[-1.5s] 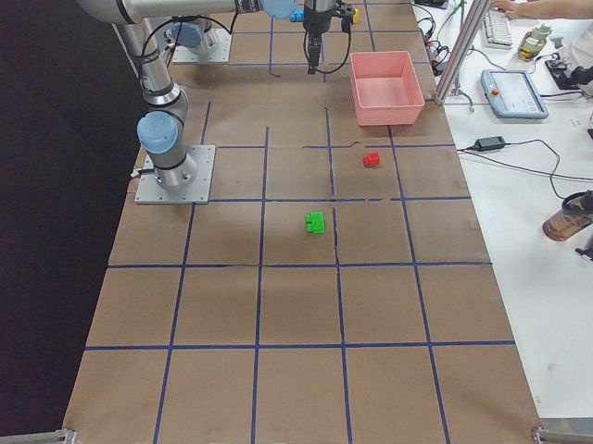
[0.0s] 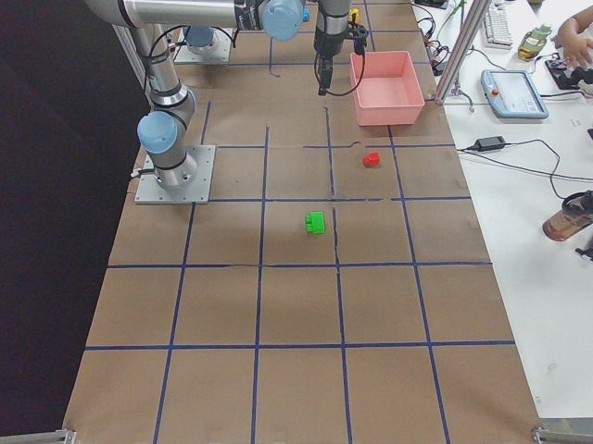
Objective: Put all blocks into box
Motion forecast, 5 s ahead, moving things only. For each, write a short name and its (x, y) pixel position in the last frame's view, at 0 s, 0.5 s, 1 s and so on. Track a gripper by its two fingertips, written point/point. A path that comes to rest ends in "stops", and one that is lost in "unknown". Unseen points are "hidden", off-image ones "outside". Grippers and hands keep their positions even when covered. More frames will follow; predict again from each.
green block: (315, 222) (315, 222) (315, 222) (315, 222) (315, 222) (315, 222) (318, 222) (322, 222) (346, 174) (365, 131) (367, 118)
blue block: (298, 15) (298, 15) (298, 15) (298, 15) (298, 15) (298, 15) (299, 14) (299, 13) (322, 7) (341, 3) hidden
robot's left gripper: outside outside outside/(320, 0) outside/(322, 4) (312, 4)/(310, 13) (306, 12)/(305, 21) (305, 14)/(303, 22) (306, 12)/(305, 19) (325, 7)/(323, 13) (353, 8)/(351, 15) (379, 30)/(380, 36)
robot's right gripper: (324, 83)/(324, 104) (334, 135)/(339, 157) (337, 173)/(343, 197) (328, 200)/(333, 223) (315, 211)/(319, 234) (311, 213)/(314, 234) (311, 216)/(313, 232) (328, 210)/(330, 227) (353, 169)/(356, 187) (363, 120)/(365, 135) (364, 97)/(363, 110)

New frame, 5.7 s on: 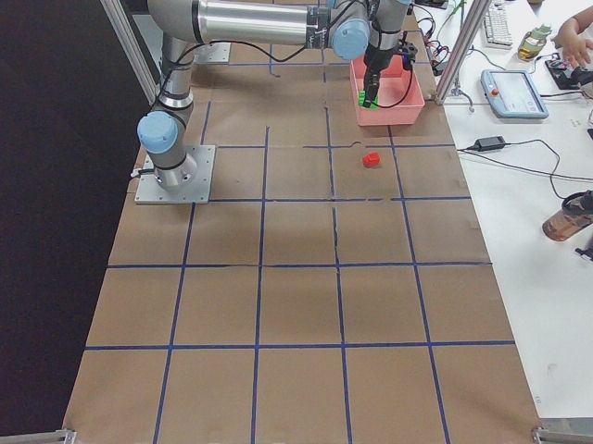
green block: (369, 99) (374, 92) (380, 86) (382, 84) (376, 91) (371, 98) (371, 98) (371, 98) hidden hidden hidden
yellow block: hidden hidden hidden hidden hidden hidden hidden hidden hidden (378, 51) (375, 63)
robot's left gripper: (387, 52)/(389, 57) (388, 38)/(391, 46) (378, 11)/(382, 20) (366, 0)/(368, 9) (354, 2)/(355, 10) (353, 12)/(354, 20) (353, 18)/(354, 22) (366, 19)/(366, 22) (380, 39)/(380, 43) (379, 52)/(380, 57) (366, 28)/(368, 39)
robot's right gripper: (366, 94)/(365, 107) (380, 88)/(380, 101) (389, 80)/(388, 92) (381, 79)/(380, 90) (383, 77)/(382, 91) (385, 73)/(385, 89) (377, 91)/(381, 109) (374, 111)/(380, 131) (372, 136)/(379, 155) (365, 148)/(372, 166) (366, 156)/(369, 165)

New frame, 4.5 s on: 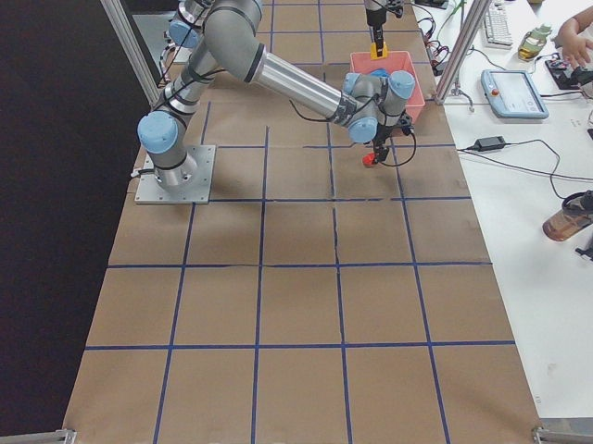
red block: (372, 160) (372, 160) (389, 145) (394, 118) (392, 94) (384, 92) (379, 94) (376, 100) (374, 105) stops
yellow block: (378, 51) (374, 65) hidden hidden (374, 65) stops
robot's left gripper: (379, 51)/(380, 57) (364, 24)/(366, 36) outside/(342, 8) outside outside stops
robot's right gripper: (365, 148)/(371, 166) (367, 157)/(369, 164) (382, 150)/(384, 157) (396, 119)/(398, 127) (387, 87)/(388, 93) (380, 92)/(380, 98) (378, 84)/(378, 98) (378, 78)/(380, 94) (378, 73)/(380, 88) (356, 63)/(358, 80) (335, 60)/(335, 77)

